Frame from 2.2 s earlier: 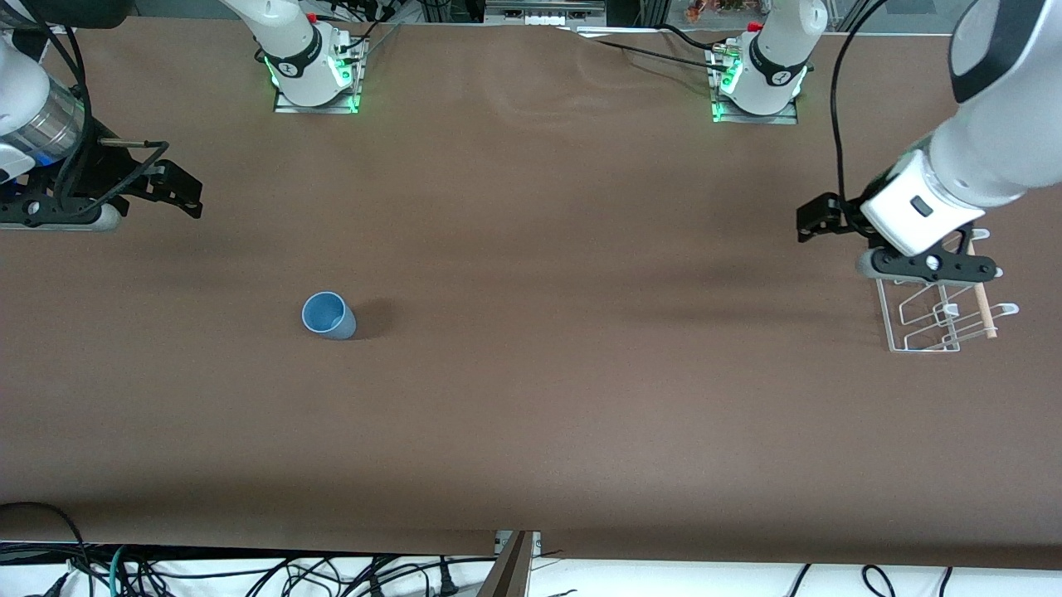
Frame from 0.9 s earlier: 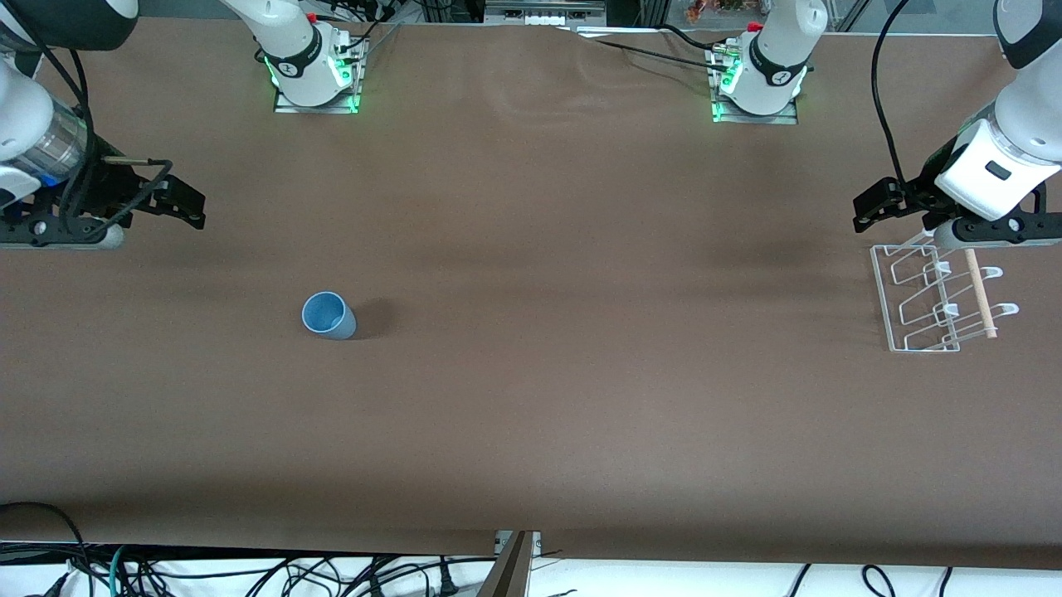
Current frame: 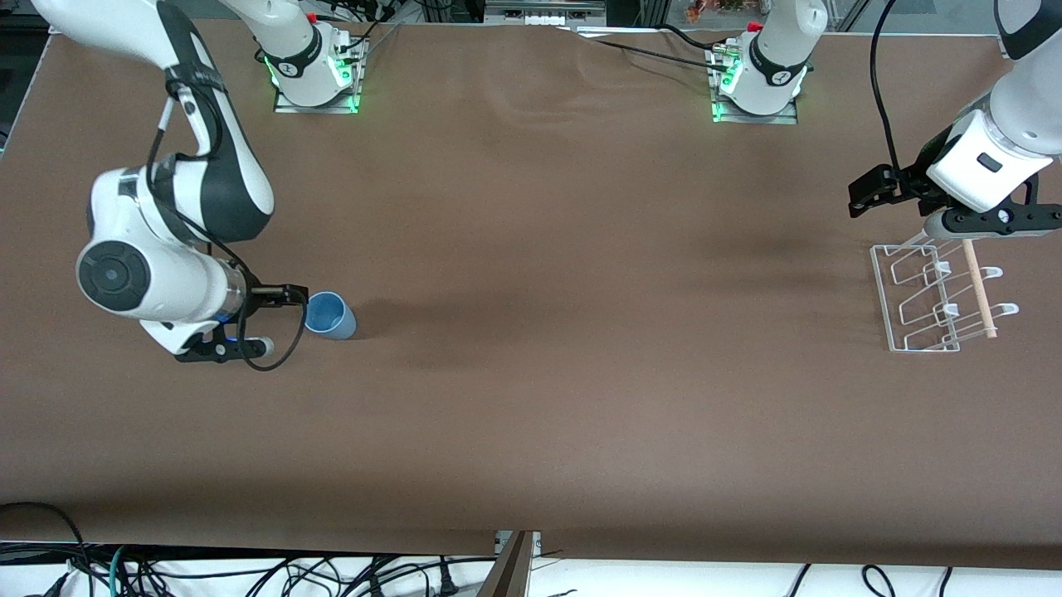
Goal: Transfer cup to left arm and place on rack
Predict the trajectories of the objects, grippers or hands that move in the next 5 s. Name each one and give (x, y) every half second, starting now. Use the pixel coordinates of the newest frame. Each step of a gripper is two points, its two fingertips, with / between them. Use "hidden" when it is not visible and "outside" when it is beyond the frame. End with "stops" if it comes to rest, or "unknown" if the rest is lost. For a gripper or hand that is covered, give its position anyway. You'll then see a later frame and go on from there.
blue plastic cup: (329, 315) (329, 315) (329, 315) (331, 316) (355, 323) (431, 329) (526, 315) (605, 293) (637, 272) (650, 259) (650, 259)
robot's left gripper: (853, 211)/(916, 209) (851, 210)/(915, 209) (846, 209)/(908, 208) (845, 209)/(907, 208) (844, 208)/(906, 208) (841, 207)/(904, 208) (822, 195)/(884, 198) (739, 208)/(789, 226) (708, 224)/(739, 271) (675, 226)/(688, 286) (656, 227)/(659, 288)
robot's right gripper: (247, 302)/(298, 300) (274, 316)/(321, 314) (282, 314)/(327, 311) (302, 314)/(315, 313) (319, 326)/(322, 326) (412, 324)/(415, 324) (502, 306)/(504, 307) (593, 279)/(595, 280) (619, 257)/(621, 258) (630, 247)/(631, 248) (629, 245)/(631, 246)

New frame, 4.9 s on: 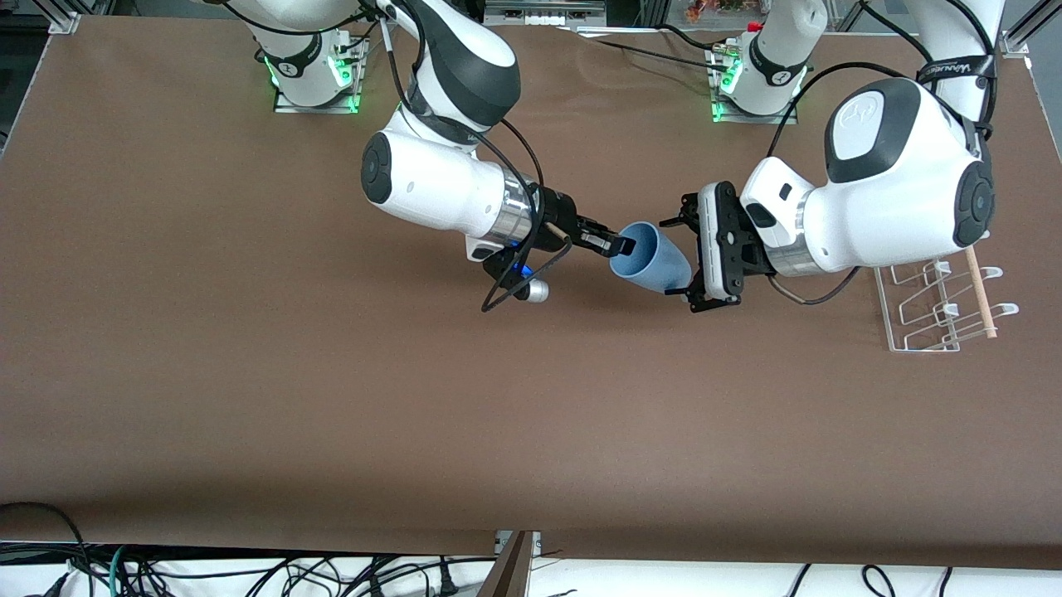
blue plastic cup: (650, 259) (650, 259) (647, 259) (659, 259) (687, 261) (767, 283) (922, 282) (952, 270) (963, 251) (961, 251) (945, 259)
robot's left gripper: (664, 227)/(669, 288) (649, 232)/(646, 292) (643, 245)/(639, 292) (644, 243)/(640, 290) (688, 244)/(683, 290) (779, 266)/(779, 310) (906, 260)/(917, 304) (952, 256)/(968, 297) (965, 228)/(985, 263) (981, 238)/(999, 271) (967, 241)/(984, 273)
robot's right gripper: (629, 246)/(631, 247) (630, 245)/(632, 246) (627, 248)/(629, 249) (613, 246)/(633, 258) (518, 258)/(556, 278) (406, 295)/(455, 308) (250, 325)/(306, 326) (153, 287)/(216, 282) (97, 242)/(165, 240) stops

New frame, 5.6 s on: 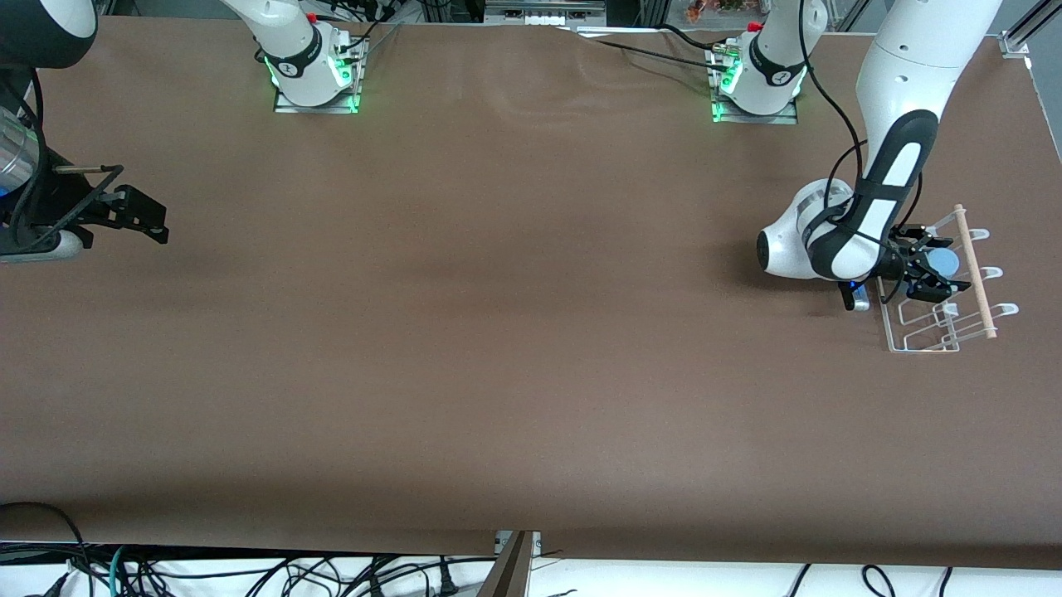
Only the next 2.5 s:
robot's left gripper: (952, 245)/(969, 284) (966, 244)/(991, 282) (935, 241)/(990, 265) (843, 244)/(899, 256) (861, 243)/(925, 246) (890, 243)/(957, 244)

